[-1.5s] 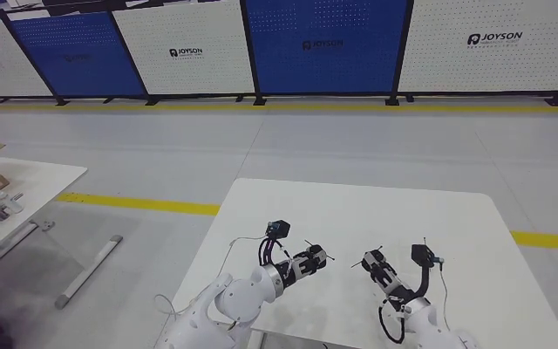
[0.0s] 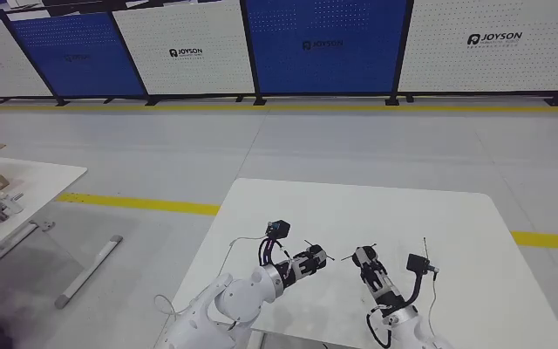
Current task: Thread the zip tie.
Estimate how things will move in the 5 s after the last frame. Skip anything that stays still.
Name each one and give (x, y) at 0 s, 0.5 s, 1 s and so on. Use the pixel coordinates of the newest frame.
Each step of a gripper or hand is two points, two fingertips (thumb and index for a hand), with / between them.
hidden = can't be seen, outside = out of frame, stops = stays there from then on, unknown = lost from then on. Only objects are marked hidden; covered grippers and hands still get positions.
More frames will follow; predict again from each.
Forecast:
black zip tie: (358, 252) (355, 254) (356, 253) (352, 254) (352, 254) (352, 254) (351, 250) stops
robot's right gripper: (356, 247)/(357, 247) (353, 249)/(353, 249) (353, 249)/(353, 249) (351, 248)/(351, 248) (351, 248)/(351, 248) (351, 248)/(351, 248) (353, 244)/(354, 244) (351, 244)/(352, 244) (350, 243)/(350, 244) (347, 243)/(347, 243) (345, 244)/(345, 244)

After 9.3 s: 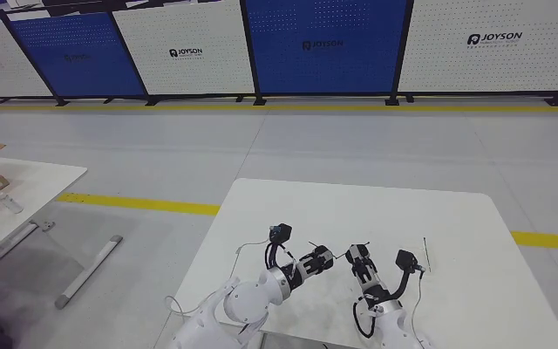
black zip tie: (352, 251) (351, 251) (354, 250) (359, 250) (362, 251) (364, 252) (361, 252) (359, 251) (358, 250) (356, 251) (353, 252)
robot's right gripper: (351, 244)/(351, 245) (352, 243)/(352, 244) (352, 243)/(352, 243) (356, 244)/(356, 244) (358, 244)/(358, 244) (365, 247)/(365, 247) (359, 246)/(359, 246) (356, 246)/(356, 246) (358, 245)/(358, 245) (355, 246)/(355, 246) (351, 246)/(351, 246)

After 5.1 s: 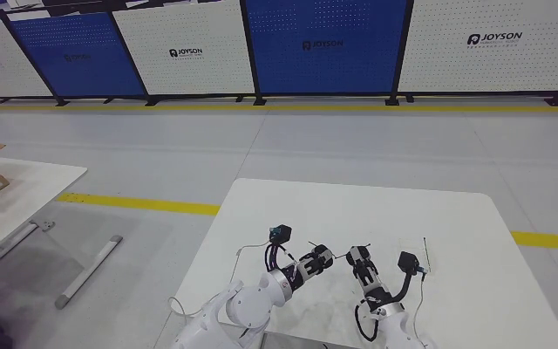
robot's right gripper: (351, 246)/(351, 246) (354, 245)/(355, 245) (352, 243)/(352, 244) (355, 244)/(355, 244) (355, 244)/(355, 245) (353, 245)/(353, 246) (353, 246)/(353, 246) (354, 246)/(354, 246) (354, 246)/(354, 246) (348, 245)/(352, 249) (365, 243)/(375, 257)

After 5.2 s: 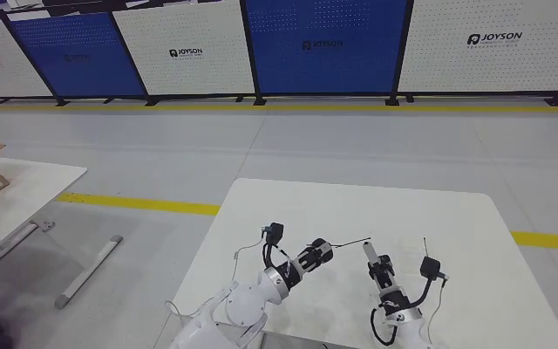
black zip tie: (323, 246) (321, 241) (322, 239) (328, 241) (333, 244) (336, 247) (336, 248) (335, 248) (335, 246) (334, 244) (333, 242)
black zip tie: (352, 243) (350, 236) (351, 234) (356, 235) (361, 237) (364, 240) (365, 242) (359, 243) (353, 244) (351, 246) (348, 247)
robot's left gripper: (331, 243)/(331, 243) (324, 232)/(325, 232) (328, 235)/(328, 235) (334, 239)/(334, 238) (338, 240)/(338, 240) (341, 243)/(341, 242) (342, 246)/(342, 246) (341, 247)/(341, 246) (341, 246)/(341, 246) (342, 244)/(342, 244) (340, 241)/(340, 240)
robot's right gripper: (365, 243)/(375, 257) (359, 247)/(391, 257) (347, 257)/(383, 255) (340, 259)/(384, 251) (339, 258)/(379, 250) (339, 254)/(358, 248) (338, 252)/(355, 246) (342, 250)/(353, 245) (347, 248)/(348, 247) (346, 249)/(347, 249) (345, 251)/(345, 251)

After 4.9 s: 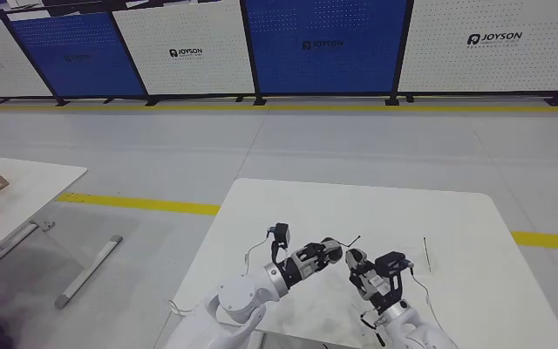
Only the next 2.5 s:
black zip tie: (333, 242) (331, 241) (330, 241) (330, 239) (330, 238) (323, 233)
black zip tie: (349, 247) (346, 249) (345, 250) (344, 253) (346, 250) (335, 243)
robot's left gripper: (340, 241)/(340, 241) (339, 240)/(339, 239) (339, 239)/(339, 239) (338, 238)/(338, 238) (334, 235)/(334, 235) (323, 231)/(323, 230)
robot's right gripper: (345, 251)/(346, 251) (344, 252)/(345, 251) (343, 252)/(344, 252) (342, 252)/(342, 252) (340, 250)/(353, 246) (405, 253)/(443, 249)

